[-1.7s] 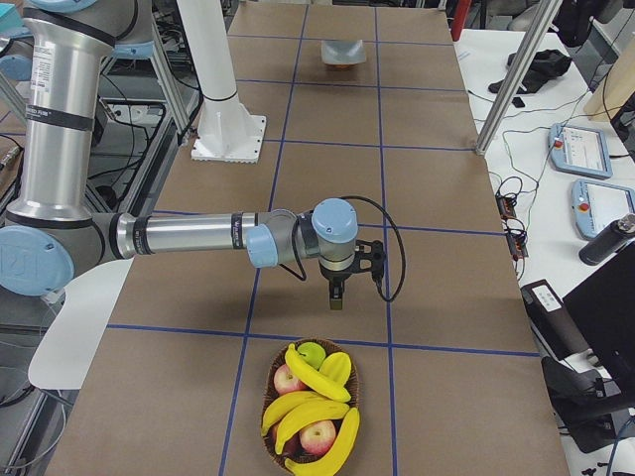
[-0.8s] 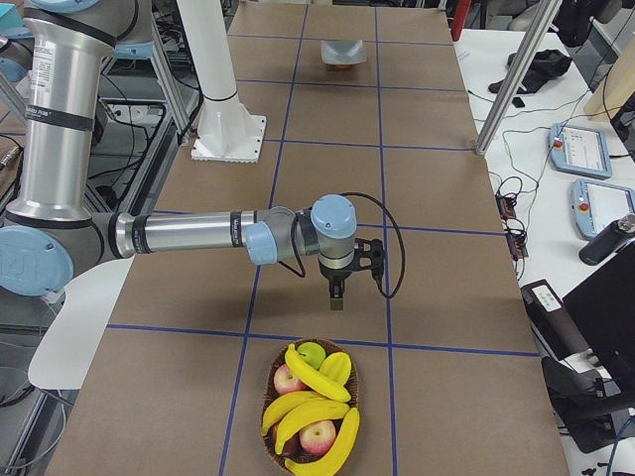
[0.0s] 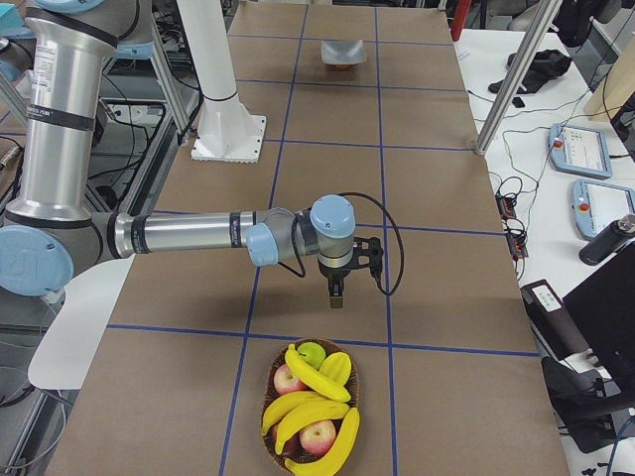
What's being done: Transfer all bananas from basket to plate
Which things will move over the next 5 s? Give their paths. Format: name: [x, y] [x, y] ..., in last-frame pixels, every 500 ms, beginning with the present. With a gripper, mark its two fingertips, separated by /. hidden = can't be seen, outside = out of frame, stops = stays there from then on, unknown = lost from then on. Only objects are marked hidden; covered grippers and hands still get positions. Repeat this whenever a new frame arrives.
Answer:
robot's right gripper: [336, 270]/[337, 302] [335, 270]/[336, 301] [331, 281]/[329, 313] [327, 308]/[320, 338] [329, 339]/[321, 368] [323, 357]/[315, 382] [320, 356]/[312, 379] [317, 357]/[308, 379] [312, 362]/[303, 383] [308, 366]/[301, 385] [306, 370]/[301, 383]

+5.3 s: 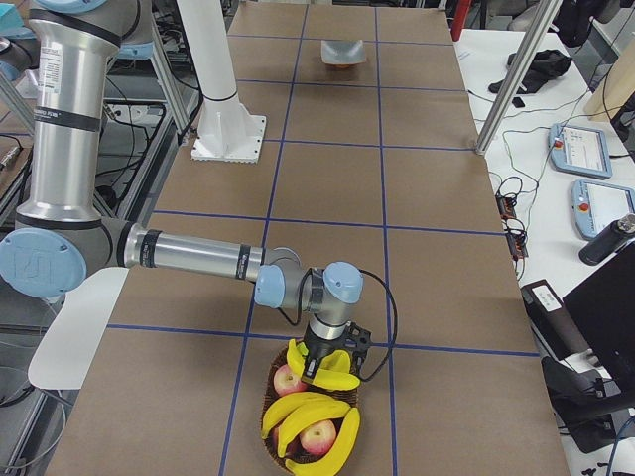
yellow banana: [319, 373] [338, 339] [358, 302] [368, 225] [377, 154] [368, 133] [360, 112] [357, 99] [358, 92] [359, 87] [358, 82]
robot's left gripper: outside outside outside [362, 2]/[365, 4] [371, 21]/[376, 23] [376, 34]/[382, 36] [379, 47]/[383, 47] [379, 54]/[384, 52] [374, 64]/[381, 57] [367, 69]/[376, 58] [362, 77]/[371, 65]
robot's right gripper: [311, 368]/[306, 381] [318, 351]/[315, 365] [349, 301]/[349, 315] [373, 221]/[374, 232] [366, 148]/[367, 157] [353, 118]/[354, 126] [348, 105]/[348, 114] [346, 99]/[346, 108] [346, 91]/[345, 101] [347, 82]/[346, 92] [346, 77]/[346, 87]

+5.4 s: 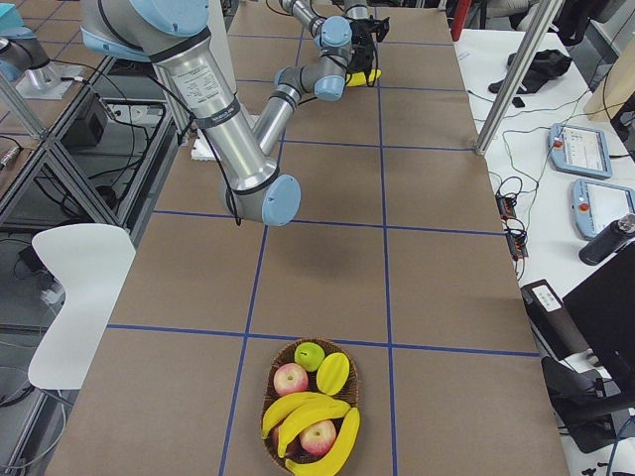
yellow banana: [357, 78] [356, 78] [355, 77] [355, 77] [351, 66] [347, 55] [345, 49] [343, 45] stops
robot's left gripper: [361, 81]/[368, 70] [359, 84]/[364, 74] [359, 85]/[363, 77] [359, 85]/[361, 80] [357, 82]/[360, 78] [355, 68]/[357, 64] [360, 51]/[362, 51] [356, 48]/[357, 50] [349, 45]/[349, 48] stops
robot's right gripper: [342, 75]/[341, 86] [341, 74]/[340, 85] [341, 74]/[340, 84] [342, 73]/[341, 85] [345, 66]/[343, 91] [352, 83]/[349, 108] [360, 100]/[356, 124] [364, 112]/[358, 136] [364, 116]/[358, 140] stops

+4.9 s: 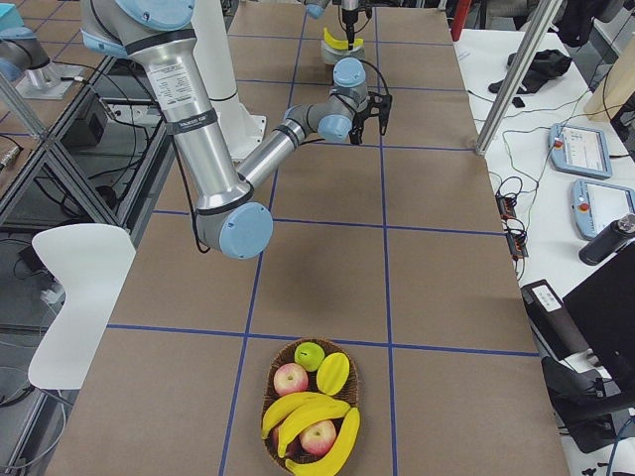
robot's left gripper: [349, 46]/[350, 49] [351, 46]/[351, 50] [351, 46]/[352, 50] [351, 44]/[352, 51] [351, 43]/[352, 49] [353, 31]/[354, 35] stops
robot's right gripper: [365, 118]/[359, 141] [365, 117]/[359, 141] [365, 117]/[359, 141] [365, 118]/[359, 141] [365, 118]/[358, 142] [363, 141]/[358, 165] [361, 201]/[358, 228] [351, 272]/[354, 304] [319, 337]/[329, 371] [286, 369]/[293, 405] [270, 380]/[276, 415]

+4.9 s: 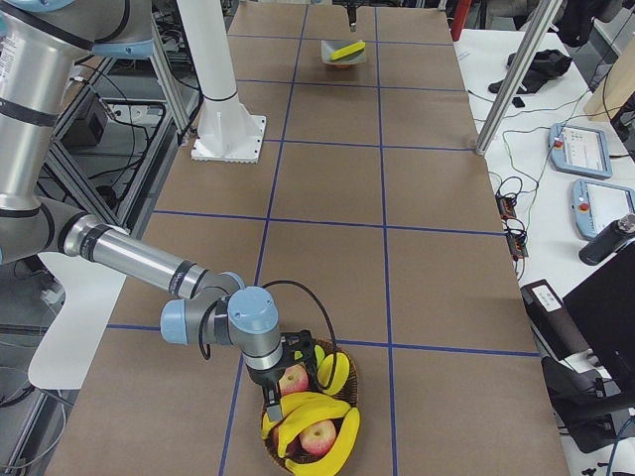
yellow banana: [291, 406] [291, 406] [291, 406] [291, 406] [291, 406] [291, 406] [291, 406] [291, 405] [298, 400] [302, 397] [306, 395]
robot's right gripper: [272, 379]/[277, 415] [267, 381]/[278, 414] [266, 389]/[279, 418] [266, 393]/[278, 418] [269, 395]/[281, 417] [268, 399]/[280, 421] [270, 402]/[281, 422] [274, 406]/[281, 418] [279, 400]/[286, 412] [282, 396]/[290, 408] [282, 396]/[291, 408]

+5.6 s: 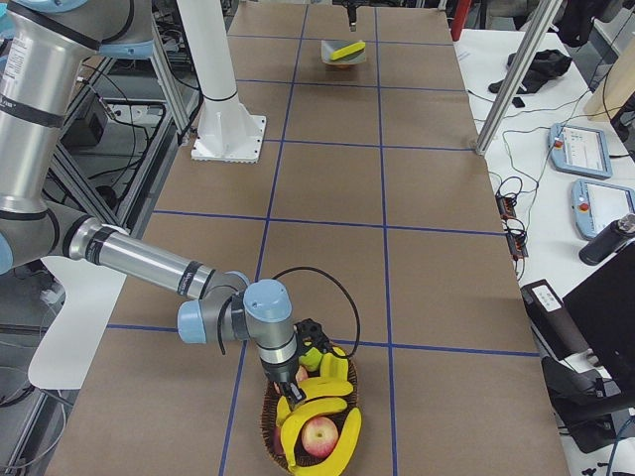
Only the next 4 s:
yellow banana: [311, 392] [336, 350] [359, 305] [379, 253] [387, 184] [387, 143] [383, 123] [378, 104] [370, 93]
robot's left gripper: [351, 26]/[353, 31] [353, 27]/[355, 32] [363, 30]/[367, 33] [378, 38]/[385, 39] [378, 55]/[387, 55] [380, 58]/[392, 56] [378, 60]/[390, 57] [373, 64]/[385, 59] [374, 66]/[387, 60]
robot's right gripper: [288, 391]/[296, 404] [307, 352]/[315, 364] [337, 305]/[343, 317] [361, 236]/[365, 249] [371, 173]/[373, 185] [366, 128]/[366, 139] [360, 109]/[361, 120] [355, 93]/[355, 105] [346, 82]/[346, 93]

